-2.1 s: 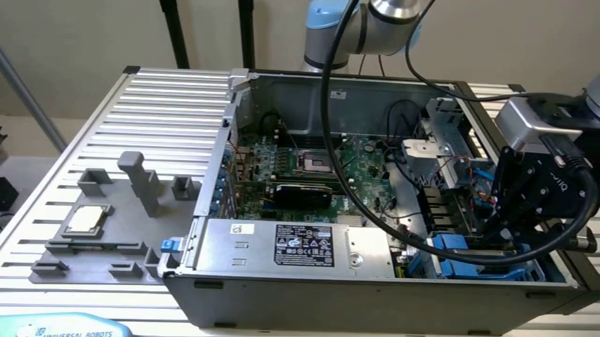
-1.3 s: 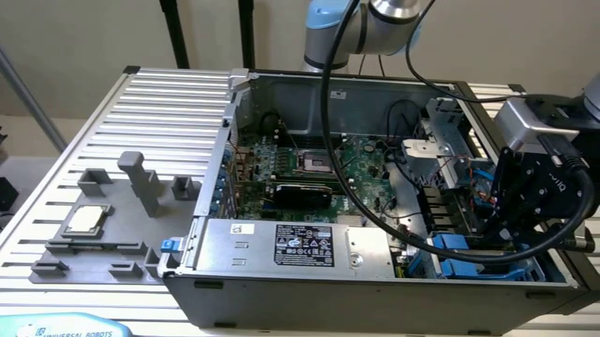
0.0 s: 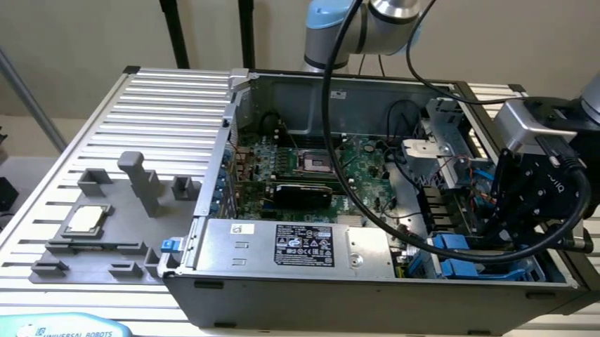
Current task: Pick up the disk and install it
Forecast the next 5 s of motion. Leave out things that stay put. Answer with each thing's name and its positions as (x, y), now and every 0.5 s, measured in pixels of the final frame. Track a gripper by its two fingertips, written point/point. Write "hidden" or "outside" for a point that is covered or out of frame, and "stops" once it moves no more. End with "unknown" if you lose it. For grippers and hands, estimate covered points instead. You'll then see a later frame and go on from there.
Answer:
gripper: (485, 239)/(487, 244) (486, 236)/(489, 243) (494, 226)/(499, 237) (504, 215)/(510, 226) (508, 207)/(514, 219) (498, 203)/(504, 214) (492, 202)/(497, 213) (487, 203)/(492, 214) (484, 204)/(489, 215) (482, 205)/(487, 215) (482, 208)/(484, 213)

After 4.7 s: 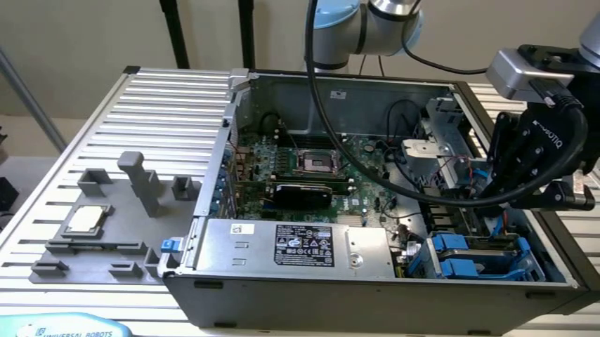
gripper: (482, 206)/(486, 215) (482, 209)/(484, 213) (478, 209)/(480, 213) (473, 209)/(475, 214) (476, 214)/(478, 219) (478, 219)/(480, 223) (479, 223)/(481, 228) (479, 225)/(481, 230) (479, 226)/(481, 231) stops

